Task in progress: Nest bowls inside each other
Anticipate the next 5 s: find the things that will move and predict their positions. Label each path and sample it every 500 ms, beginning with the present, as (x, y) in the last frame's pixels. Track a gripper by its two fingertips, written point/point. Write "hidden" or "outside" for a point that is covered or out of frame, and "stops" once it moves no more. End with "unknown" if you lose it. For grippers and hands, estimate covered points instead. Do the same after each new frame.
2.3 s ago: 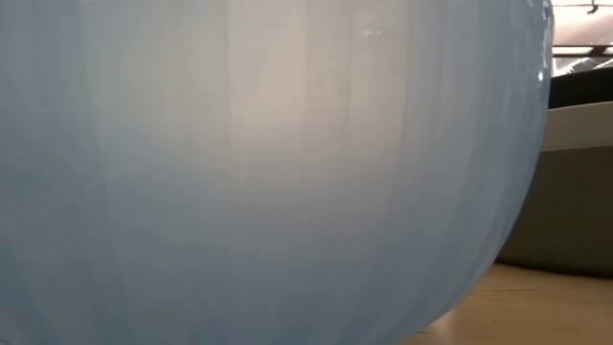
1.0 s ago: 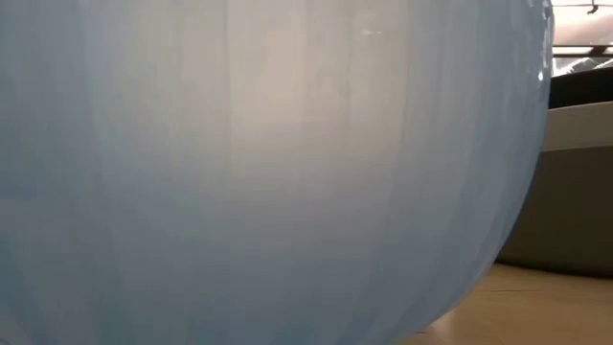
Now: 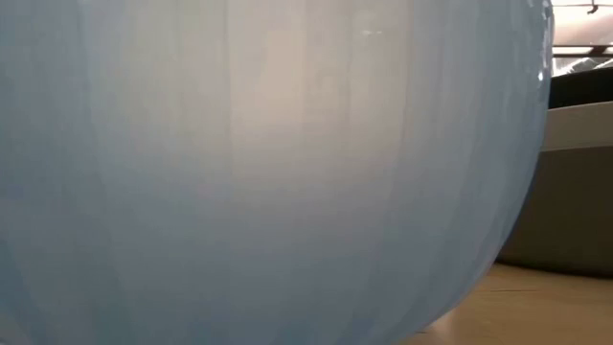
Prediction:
light blue bowl: (247, 153) (247, 153) (264, 153) (285, 153) (293, 153) stops

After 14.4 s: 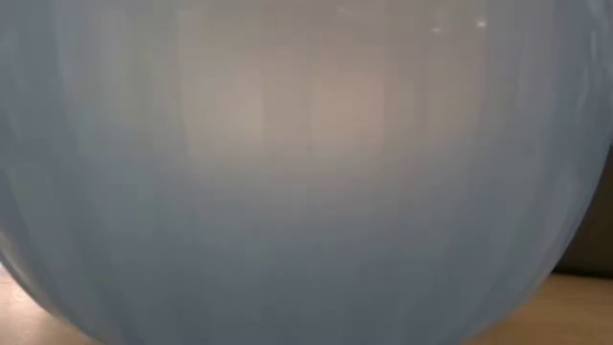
light blue bowl: (293, 153) (289, 149) (270, 130) (251, 168) (247, 182) (244, 190) (241, 196) (239, 195) stops
pink bowl: hidden (284, 100) (274, 103) (257, 148) (251, 150) (245, 134) (240, 126) (240, 145) (241, 163) (242, 177) (245, 158)
right gripper: outside outside outside (281, 169)/(294, 169) (279, 170)/(291, 170) (278, 157)/(290, 157) (277, 148)/(290, 148) (277, 155)/(291, 155) (277, 162)/(295, 162) (274, 161)/(310, 162) (274, 138)/(317, 142)

